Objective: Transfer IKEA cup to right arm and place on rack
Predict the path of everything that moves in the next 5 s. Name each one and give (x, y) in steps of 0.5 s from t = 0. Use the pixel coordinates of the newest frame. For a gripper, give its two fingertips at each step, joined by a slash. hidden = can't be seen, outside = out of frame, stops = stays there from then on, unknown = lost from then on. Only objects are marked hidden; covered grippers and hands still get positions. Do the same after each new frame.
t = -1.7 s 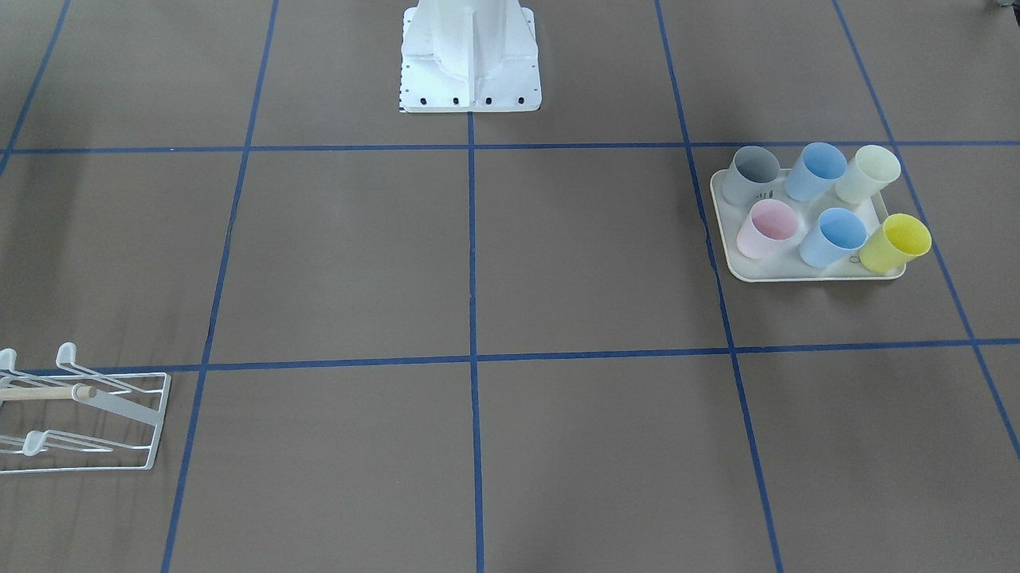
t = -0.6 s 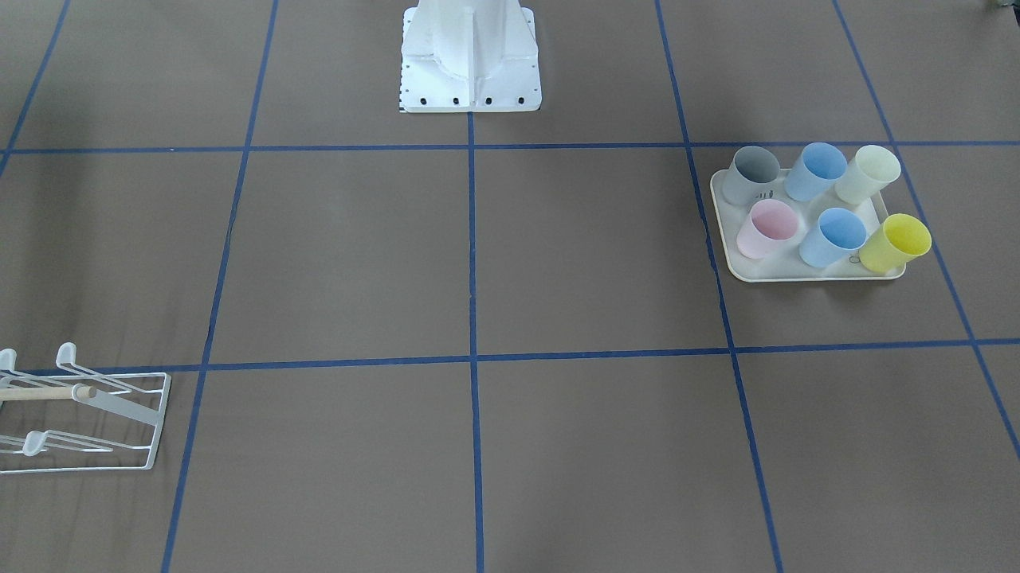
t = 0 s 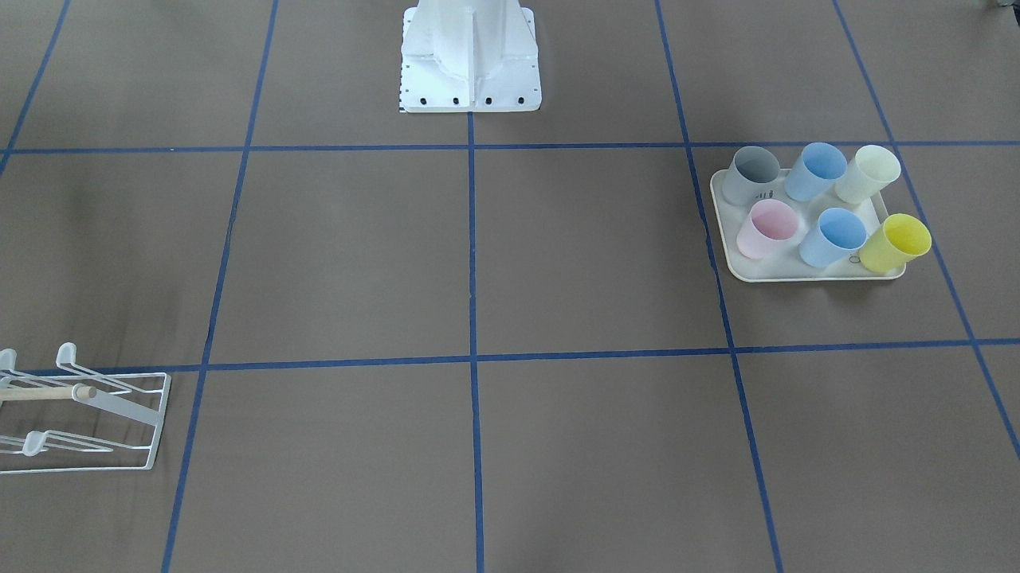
yellow cup: (896, 242) (896, 242) (896, 242) (896, 242) (896, 242) (895, 242) (894, 242) (893, 240) (893, 239) (908, 222) (924, 204)
robot's left gripper: outside outside outside/(977, 215) (984, 242)/(934, 225) (961, 244)/(917, 230) (945, 245)/(921, 237) (935, 244)/(921, 240) (925, 243)/(920, 241) (924, 240)/(923, 240) (949, 237)/(948, 237) (991, 226)/(990, 226)
robot's right gripper: (52, 200)/outside (192, 196)/(133, 238) (294, 188)/(239, 230) (318, 188)/(265, 229) (319, 188)/(266, 229) (319, 191)/(266, 231) (318, 193)/(266, 234) (318, 194)/(265, 234) (335, 193)/(284, 234) (385, 189)/(341, 236) (435, 204)/(405, 256)

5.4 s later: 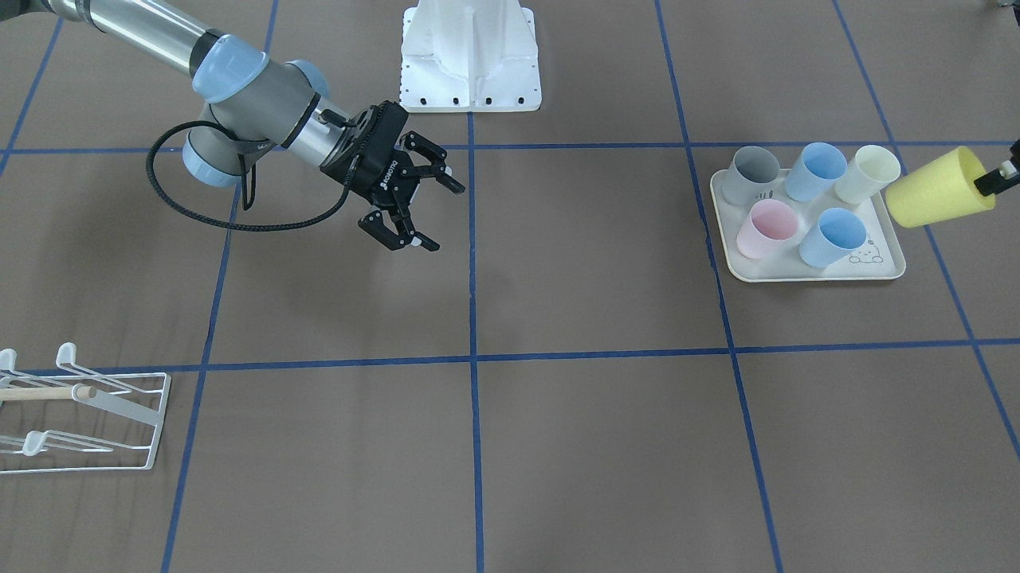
yellow cup: (939, 188) (843, 174) (747, 159) (675, 158) (604, 156) (540, 154) (529, 151) (526, 154) (522, 157) stops
robot's left gripper: (978, 190)/(977, 190) (867, 154)/(866, 153) (745, 173)/(744, 172) (661, 176)/(661, 176) (594, 170)/(593, 170) (573, 164)/(572, 163) (562, 161)/(561, 161) (554, 168)/(553, 167) stops
robot's right gripper: (459, 193)/(436, 245) (490, 180)/(472, 230) (497, 175)/(479, 225) (498, 171)/(481, 221) (507, 161)/(488, 210) (514, 157)/(493, 204) (515, 154)/(495, 201) (516, 152)/(496, 199) (518, 152)/(500, 195) (520, 156)/(505, 191) (521, 154)/(506, 189)

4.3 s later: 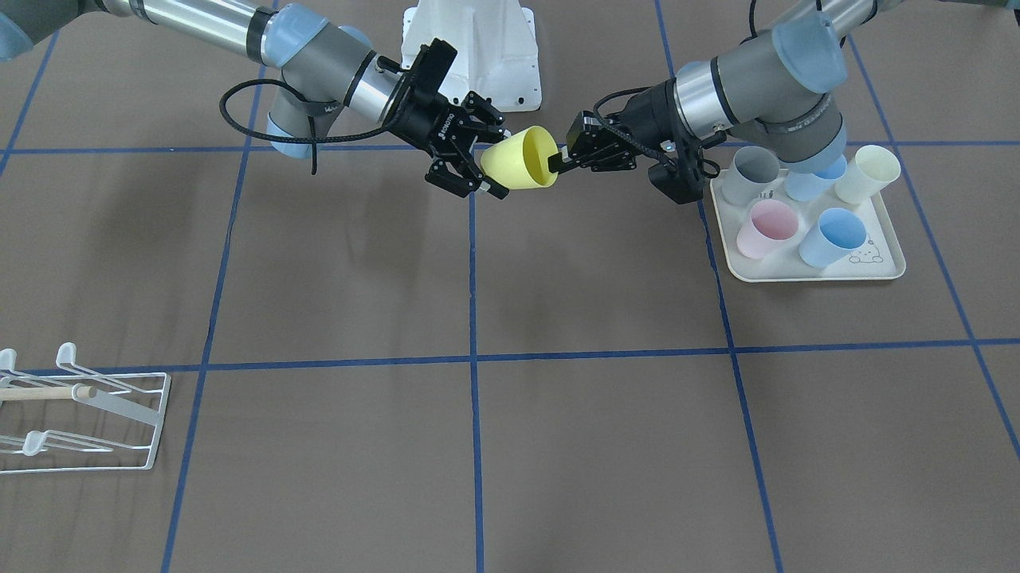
yellow cup: (520, 159) (518, 161) (517, 164) (509, 172) (449, 223) (330, 278) (127, 338) hidden hidden hidden hidden
robot's left gripper: (551, 167)/(550, 167) (550, 166)/(549, 166) (566, 172)/(543, 157) (604, 195)/(567, 175) (669, 246)/(623, 229) (823, 290)/(766, 269) (901, 293)/(840, 271) stops
robot's right gripper: (519, 156)/(504, 192) (520, 155)/(506, 190) (519, 157)/(505, 191) (510, 177)/(494, 210) (469, 224)/(448, 254) (338, 268)/(318, 295) (100, 327)/(96, 361) outside outside outside outside

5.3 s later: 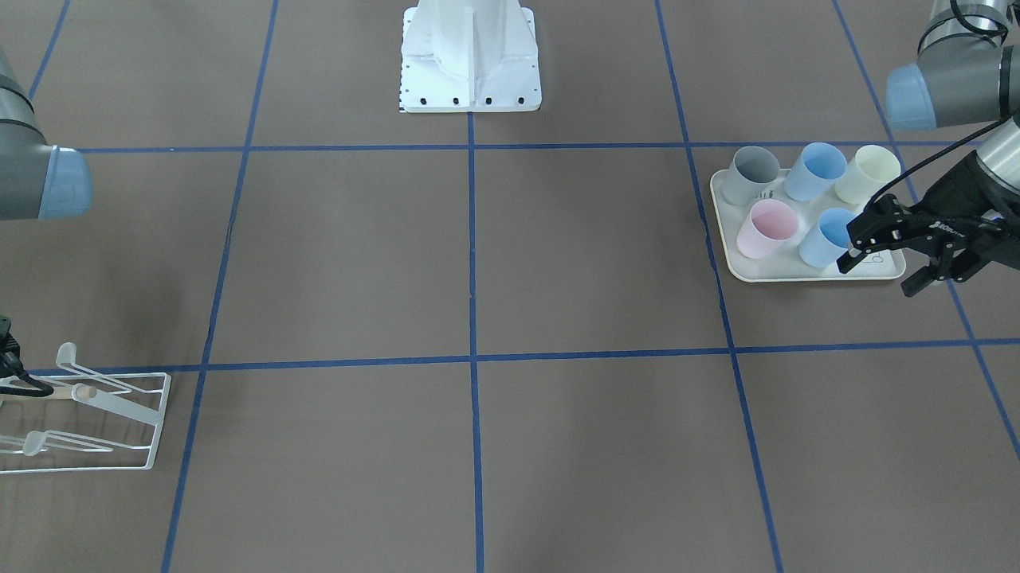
yellow cup: hidden (0, 446) (6, 447) (16, 449) (21, 453) stops
robot's left gripper: (902, 291)/(841, 269) (902, 291)/(841, 269) (901, 292)/(841, 270) (901, 292)/(841, 270) (902, 292)/(842, 271) (908, 286)/(847, 264) (976, 282)/(911, 257) (1016, 268)/(948, 253) (943, 249)/(886, 237) (892, 238)/(841, 229) (877, 236)/(845, 230)
robot's right gripper: outside outside outside outside outside outside (41, 393)/(35, 448) (187, 329)/(144, 384) (304, 269)/(258, 316) (324, 256)/(280, 301) (326, 254)/(282, 300)

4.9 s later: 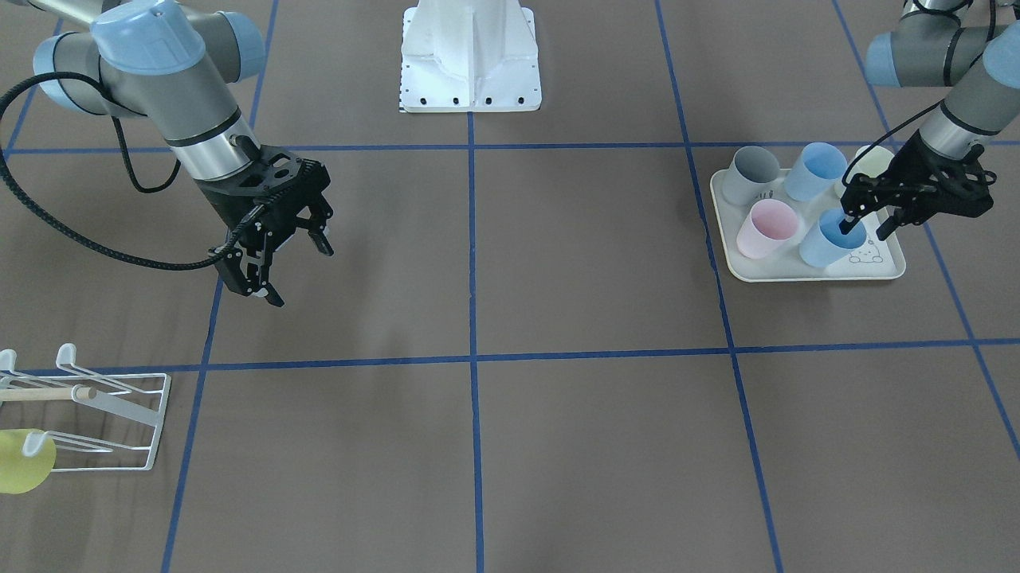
light blue cup: (834, 237) (837, 235) (840, 232) (885, 222) (828, 193) (735, 181) (639, 177) (580, 179) (520, 182) (484, 183) (482, 184)
robot's left gripper: (882, 236)/(842, 229) (861, 234)/(859, 234) (871, 232)/(870, 232) (927, 221)/(925, 221) (874, 195)/(873, 195) (778, 180)/(777, 179) (637, 179)/(637, 178) (561, 179)/(561, 179) (521, 188)/(520, 188) (506, 180)/(505, 179) (509, 188)/(508, 188)
robot's right gripper: (326, 254)/(282, 300) (327, 253)/(284, 299) (337, 249)/(297, 295) (375, 255)/(342, 302) (408, 251)/(380, 299) (430, 232)/(402, 280) (445, 211)/(419, 259) (457, 194)/(433, 243) (472, 181)/(451, 230) (477, 178)/(457, 227) (478, 176)/(458, 226)

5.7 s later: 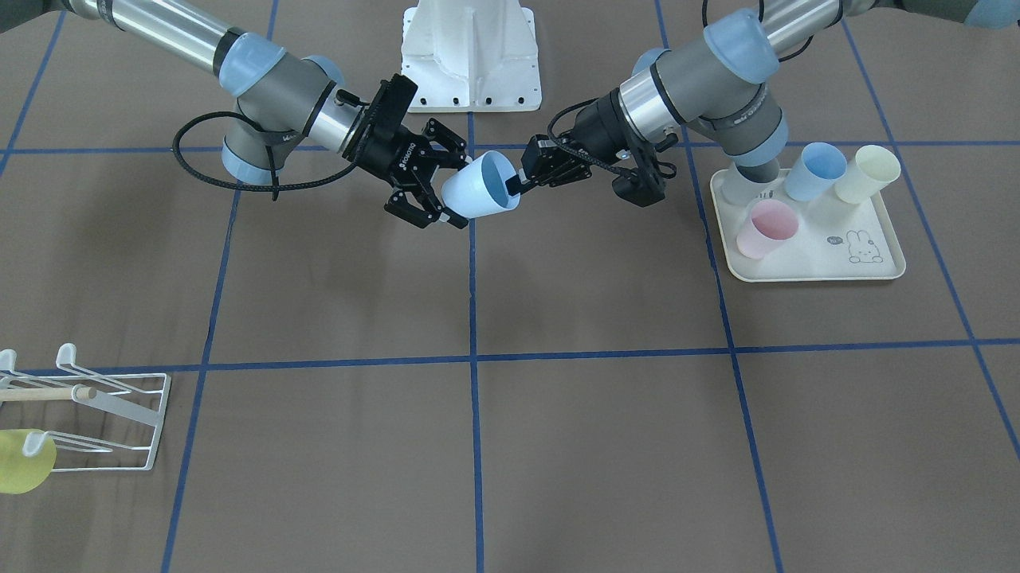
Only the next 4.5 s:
light blue cup: (480, 185) (480, 183) (480, 183) (454, 216) (410, 264) (327, 288) (199, 326) (75, 370) (37, 419) (14, 449)
robot's left gripper: (510, 190)/(509, 190) (510, 190)/(509, 189) (527, 193)/(505, 185) (595, 220)/(556, 208) (694, 229)/(641, 214) (835, 230)/(774, 211) (873, 229)/(810, 209) stops
robot's right gripper: (481, 179)/(463, 222) (482, 183)/(468, 218) (482, 183)/(468, 219) (465, 205)/(448, 240) (411, 265)/(392, 297) (324, 292)/(311, 324) (157, 323)/(156, 356) (0, 383)/(30, 414) outside outside

